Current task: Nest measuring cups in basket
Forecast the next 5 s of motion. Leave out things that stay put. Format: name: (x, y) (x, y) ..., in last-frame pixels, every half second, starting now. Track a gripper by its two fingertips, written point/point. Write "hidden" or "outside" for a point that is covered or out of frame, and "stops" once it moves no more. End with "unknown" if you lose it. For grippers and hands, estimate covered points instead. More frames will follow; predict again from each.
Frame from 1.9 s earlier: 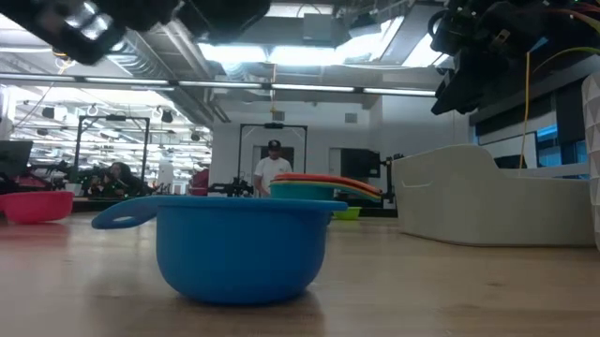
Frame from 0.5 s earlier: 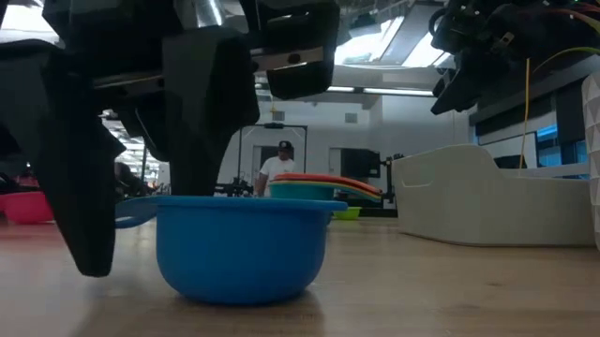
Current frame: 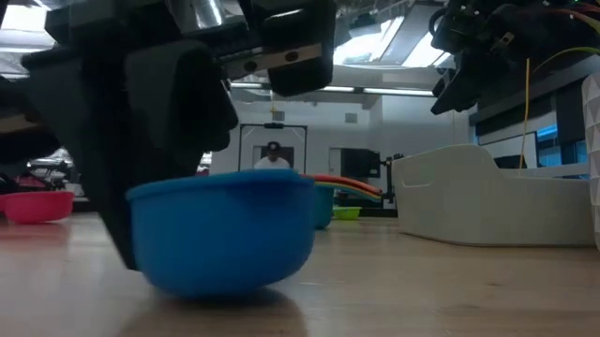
blue measuring cup: (222, 232) (227, 181) (269, 129) (291, 121) (308, 118) (310, 140) (305, 154) (307, 169) (307, 168) (307, 174) (307, 183)
robot's left gripper: (150, 260)/(157, 258) (193, 218)/(195, 217) (272, 136)/(272, 136) (302, 133)/(302, 133) (324, 118)/(324, 118) (320, 145)/(319, 146) (309, 157)/(308, 157) (311, 155)/(305, 159) (316, 145)/(309, 149) (306, 149)/(302, 151) (307, 137)/(303, 138)
robot's right gripper: (436, 109)/(434, 112) (436, 109)/(434, 112) (435, 108)/(433, 111) (436, 108)/(433, 111) (435, 108)/(433, 111) (435, 108)/(433, 111) (435, 108)/(432, 111) (435, 108)/(433, 111) (434, 107)/(432, 110) (422, 95)/(419, 98) (422, 95)/(419, 98)

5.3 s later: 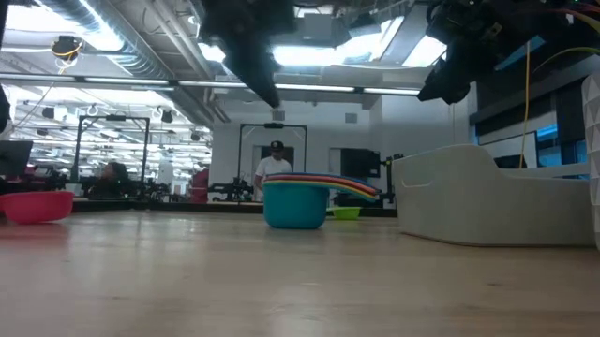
pink measuring cup: (34, 207) (34, 207) (34, 207) (34, 207) (35, 208) (42, 208) (105, 205) (193, 182) (259, 128) (285, 109) (311, 90)
robot's left gripper: (278, 106)/(275, 103) (161, 93)/(154, 88) (107, 128)/(95, 125) (87, 175)/(72, 174) (83, 200)/(66, 200) (80, 206)/(77, 206) (132, 200)/(132, 200) (191, 182)/(191, 182) (257, 127)/(257, 127) (295, 96)/(295, 96) (299, 87)/(299, 87)
robot's right gripper: (422, 95)/(419, 98) (422, 96)/(420, 99) (423, 96)/(421, 99) (423, 96)/(421, 99) (423, 96)/(421, 99) (423, 96)/(421, 99) (423, 96)/(421, 99) (423, 96)/(420, 99) (412, 84)/(410, 88) (363, 60)/(363, 72) (336, 79)/(337, 88)

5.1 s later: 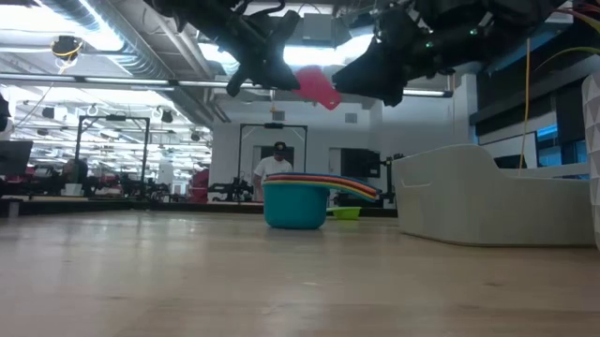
pink measuring cup: (316, 86) (316, 84) (316, 84) (330, 88) (349, 71) (340, 76) (325, 106) (316, 142) (314, 153) (312, 160) (312, 166)
robot's left gripper: (299, 87)/(299, 87) (300, 85)/(300, 85) (300, 85)/(300, 85) (296, 90)/(303, 84) (296, 98)/(301, 91) (243, 137)/(245, 135) (216, 147)/(217, 147) stops
robot's right gripper: (333, 80)/(335, 89) (329, 95)/(331, 101) (330, 99)/(330, 99) (341, 99)/(341, 99) (378, 91)/(378, 91) (386, 78)/(386, 78) (372, 116)/(371, 117) (366, 140)/(366, 141) (367, 149)/(366, 150) (365, 150)/(364, 155) (365, 149)/(363, 155)

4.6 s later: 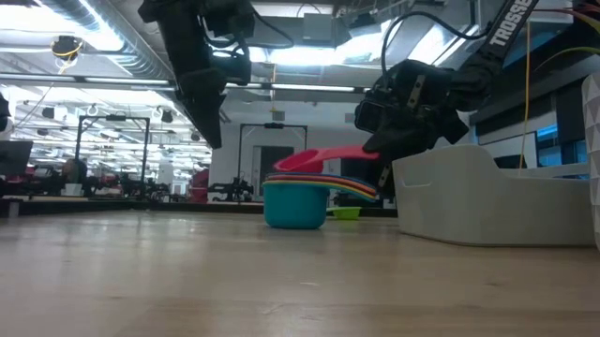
pink measuring cup: (312, 161) (312, 167) (312, 173) stops
robot's left gripper: (218, 146)/(219, 146) (218, 146)/(219, 146) (218, 146)/(220, 146) (248, 134)/(251, 133) (253, 132)/(256, 131) (253, 132)/(256, 131) (253, 132)/(256, 131) (253, 132)/(256, 131) (292, 122)/(297, 120) (317, 139)/(321, 136) (313, 184)/(318, 180)
robot's right gripper: (365, 150)/(363, 155) (363, 150)/(361, 156) (358, 155)/(358, 161) (340, 120)/(339, 126) (326, 79)/(324, 84) (317, 56)/(316, 60) (337, 120)/(339, 121) (356, 152)/(358, 153) (363, 149)/(365, 150) (380, 114)/(382, 115) (380, 113)/(381, 115)

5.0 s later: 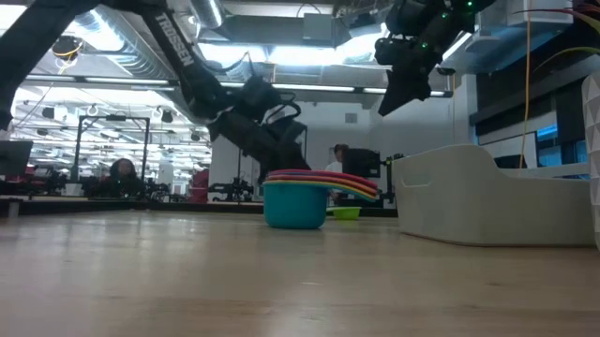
robot's left gripper: (313, 184)/(318, 180) (308, 193)/(312, 187) (306, 195)/(310, 190) (304, 196)/(309, 192) (296, 198)/(302, 195) stops
robot's right gripper: (380, 113)/(381, 115) (380, 113)/(381, 115) (371, 112)/(373, 113) (369, 120)/(370, 121) (368, 120)/(369, 121) (357, 106)/(359, 113) (346, 115)/(350, 124) (350, 173)/(360, 174) (348, 199)/(358, 200) (349, 208)/(360, 208) (351, 213)/(361, 214)

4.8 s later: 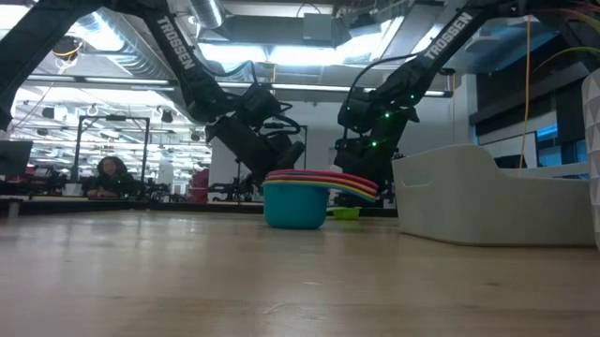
lime green measuring cup: (345, 213) (346, 213) (344, 212) (339, 202) (324, 161) (312, 137) (307, 109) (305, 144) (297, 151) (292, 161) (294, 173)
robot's left gripper: (296, 198)/(303, 195) (297, 198)/(303, 195) (301, 190)/(307, 187) (291, 142)/(294, 139) (241, 116)/(244, 111) (239, 111)/(240, 106) (243, 104)/(243, 98) (244, 101)/(243, 94) stops
robot's right gripper: (350, 208)/(360, 209) (350, 219)/(361, 220) (351, 219)/(355, 219) (344, 206)/(345, 206) (331, 157)/(331, 158) (319, 132)/(318, 132) (305, 109)/(303, 111) (305, 141)/(303, 142) (297, 147)/(294, 148) (294, 152)/(291, 153) (293, 163)/(290, 163)

